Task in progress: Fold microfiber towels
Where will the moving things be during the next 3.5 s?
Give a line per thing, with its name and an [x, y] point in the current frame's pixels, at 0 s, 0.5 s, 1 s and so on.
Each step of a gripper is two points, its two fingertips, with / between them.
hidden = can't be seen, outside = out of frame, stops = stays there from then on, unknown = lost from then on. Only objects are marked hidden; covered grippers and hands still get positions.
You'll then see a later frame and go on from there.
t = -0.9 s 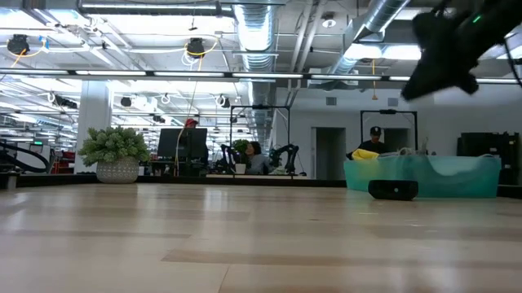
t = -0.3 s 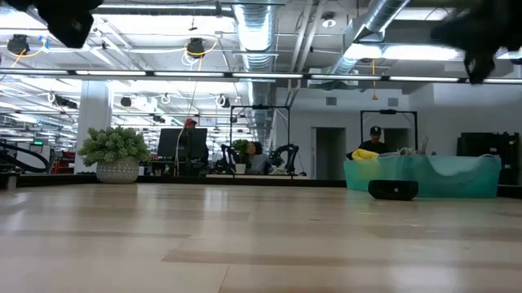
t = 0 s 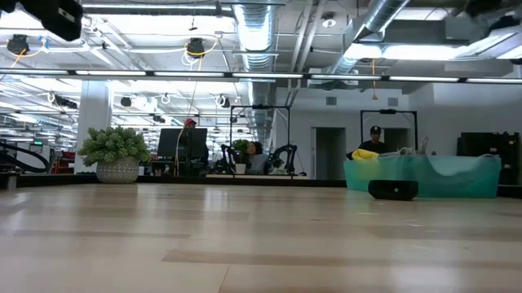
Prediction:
robot's left gripper: outside [68, 21]/outside [69, 29]/[25, 1] stops
robot's right gripper: outside [419, 52]/[414, 58] [400, 102]/[399, 105] stops

